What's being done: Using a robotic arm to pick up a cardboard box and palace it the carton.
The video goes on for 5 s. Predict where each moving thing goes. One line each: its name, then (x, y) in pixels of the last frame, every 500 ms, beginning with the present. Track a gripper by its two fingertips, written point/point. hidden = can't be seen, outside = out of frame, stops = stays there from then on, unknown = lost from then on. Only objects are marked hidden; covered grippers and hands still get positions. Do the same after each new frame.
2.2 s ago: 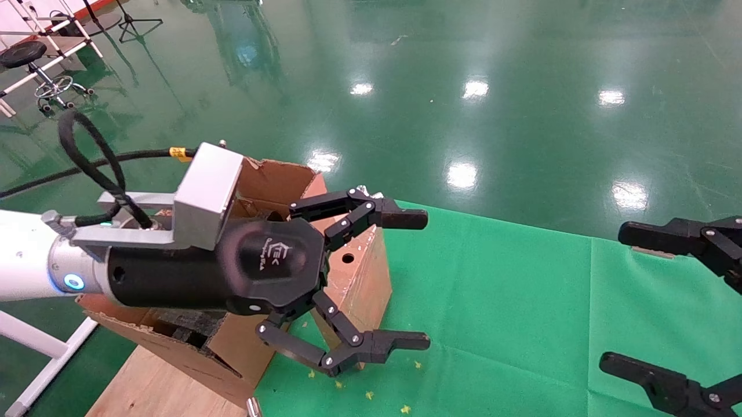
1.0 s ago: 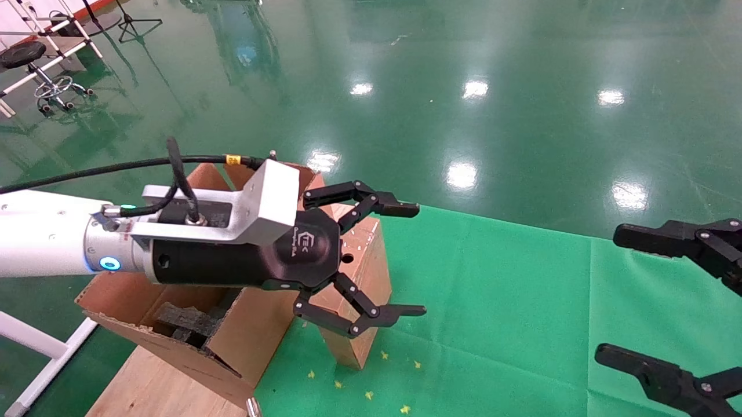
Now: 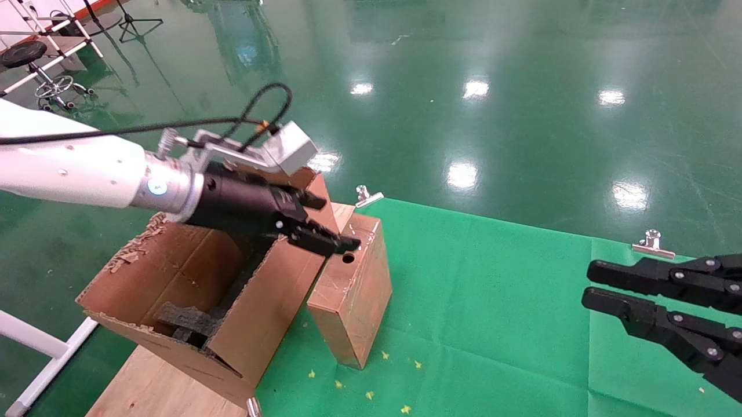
small brown cardboard box: (351, 290) (351, 290) (351, 290) (350, 290) (351, 290) (350, 283) (323, 231) (228, 153) (179, 209) (183, 244) (185, 262)
robot's left gripper: (359, 246)/(337, 210) (365, 262)/(341, 227) (371, 282)/(348, 246) (371, 289)/(349, 252) (371, 286)/(351, 253) (370, 276)/(357, 254) (330, 197)/(323, 187) (222, 126)/(214, 118) (189, 179)/(181, 173) (184, 217)/(176, 211) (182, 248)/(174, 242)
robot's right gripper: (701, 338)/(705, 303) (700, 323)/(700, 316) (700, 323)/(700, 316) (700, 323)/(700, 316) (700, 335)/(704, 305) (711, 365)/(719, 286) (730, 394)/(739, 273) (737, 403)/outside stops

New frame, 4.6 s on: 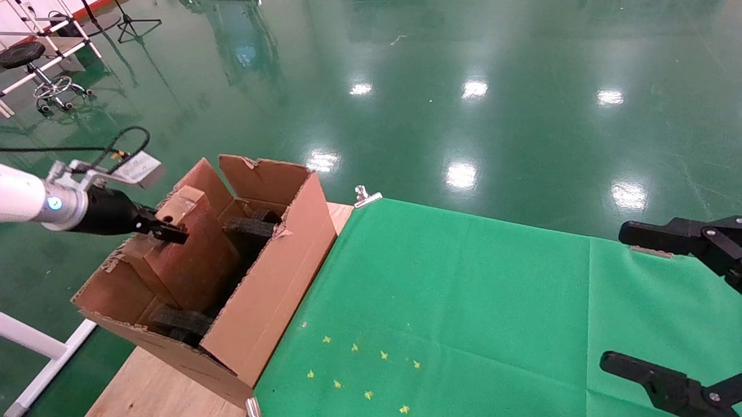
small brown cardboard box: (184, 250) (185, 265) (184, 267) (185, 270) (212, 280) (225, 285) (225, 285) (225, 285) (225, 285) hidden hidden
robot's left gripper: (183, 224)/(175, 218) (181, 253)/(174, 247) (175, 258)/(167, 252) (183, 257)/(170, 247) (207, 216)/(186, 199) (208, 186)/(182, 163) (252, 173)/(228, 145) (309, 178)/(289, 140) (367, 215)/(354, 161) (417, 310)/(415, 217) (425, 346)/(427, 237)

